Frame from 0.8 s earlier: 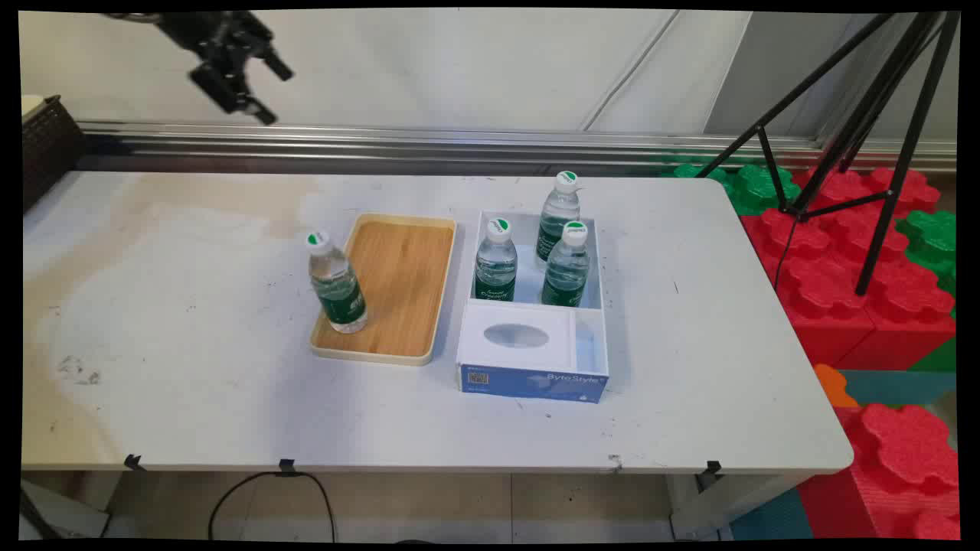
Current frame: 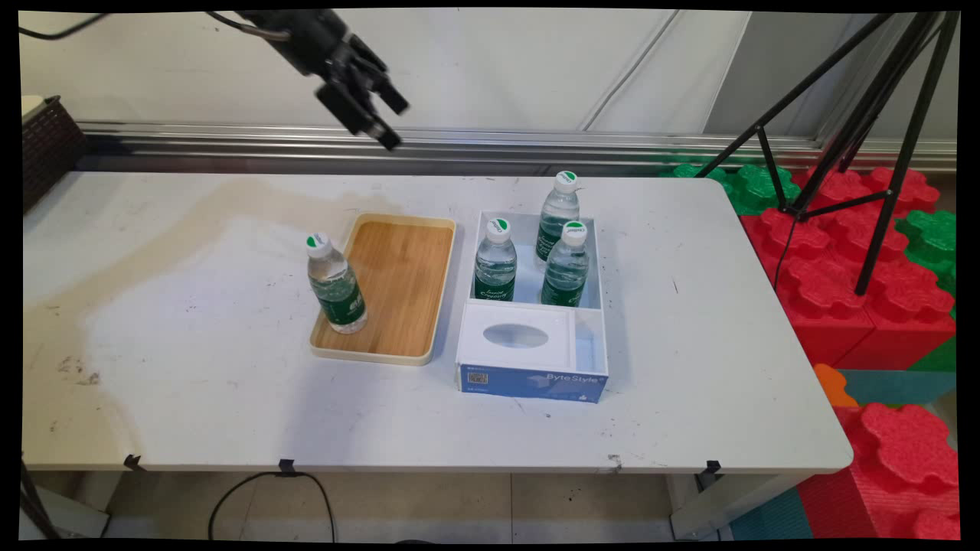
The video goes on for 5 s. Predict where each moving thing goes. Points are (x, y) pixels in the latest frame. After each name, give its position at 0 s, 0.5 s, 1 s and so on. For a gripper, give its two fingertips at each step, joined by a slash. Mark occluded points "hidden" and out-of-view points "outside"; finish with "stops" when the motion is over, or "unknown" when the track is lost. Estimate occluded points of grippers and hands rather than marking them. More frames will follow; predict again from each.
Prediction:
green-labelled water bottle: (495, 271) (495, 271) (495, 271) (495, 271) (495, 271) (495, 271) (495, 271) (495, 270) (497, 264) (500, 216) (490, 157)
black robot gripper: (395, 145)/(404, 109) (424, 184)/(431, 145) (452, 223)/(458, 181) (466, 252)/(470, 209) (475, 264)/(473, 221) (488, 272)/(481, 228) (499, 278)/(489, 235) (503, 278)/(493, 237) (509, 268)/(498, 233) (513, 217)/(502, 186) (505, 158)/(497, 127)

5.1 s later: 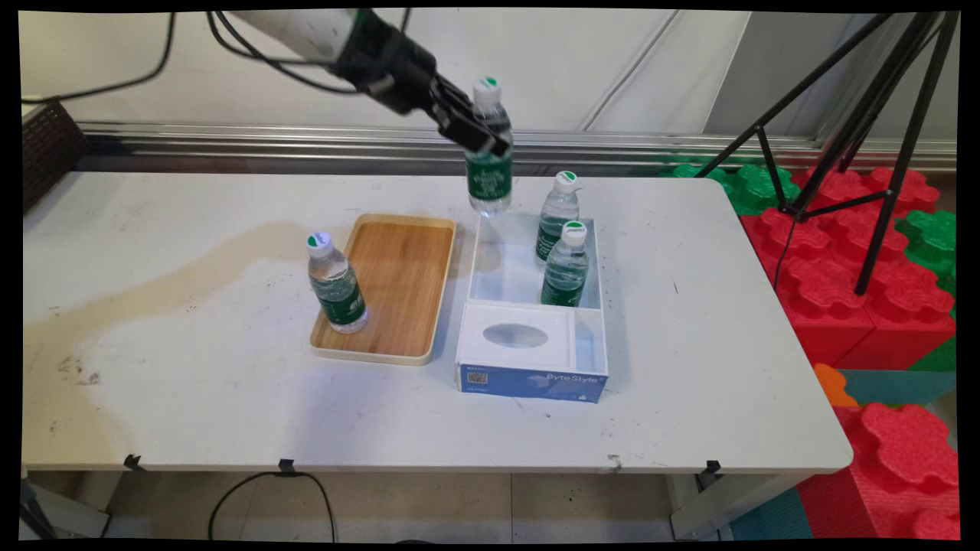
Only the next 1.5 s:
green-labelled water bottle: (488, 148) (458, 156) (434, 174) (426, 196)
black robot gripper: (504, 150)/(496, 119) (472, 156)/(465, 126) (448, 174)/(441, 144) (438, 197)/(432, 167)

